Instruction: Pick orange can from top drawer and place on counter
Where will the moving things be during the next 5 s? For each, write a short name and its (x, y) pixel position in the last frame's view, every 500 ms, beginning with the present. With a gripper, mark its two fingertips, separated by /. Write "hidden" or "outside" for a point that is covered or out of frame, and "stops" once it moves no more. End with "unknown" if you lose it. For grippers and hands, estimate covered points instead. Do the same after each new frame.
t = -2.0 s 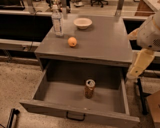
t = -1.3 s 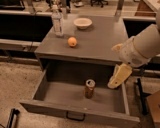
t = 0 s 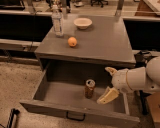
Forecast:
orange soda can: (90, 89) (90, 89) (90, 89) (90, 89) (90, 89) (90, 89) (89, 88) (89, 86) (93, 82) (97, 77) (100, 71)
robot gripper: (98, 102)/(106, 69) (96, 101)/(103, 69) (94, 100)/(101, 69) (91, 100)/(99, 70) (88, 99)/(97, 73) (86, 95)/(94, 76) (86, 91)/(92, 78) (86, 88)/(91, 77) (89, 85)/(94, 72) (94, 80)/(97, 66) (98, 73)/(100, 58)

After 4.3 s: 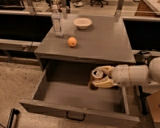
orange soda can: (96, 80) (99, 73) (104, 64) (105, 54) (101, 46) (99, 45) (96, 44) (97, 44) (97, 45) stops
robot gripper: (92, 82)/(96, 68) (97, 76)/(99, 60) (102, 66)/(104, 51) (101, 55)/(105, 42) (96, 46)/(103, 35) (94, 44)/(101, 35) (92, 43)/(100, 34) (92, 43)/(100, 35) (92, 44)/(100, 35) (92, 44)/(100, 36) (90, 47)/(101, 35)

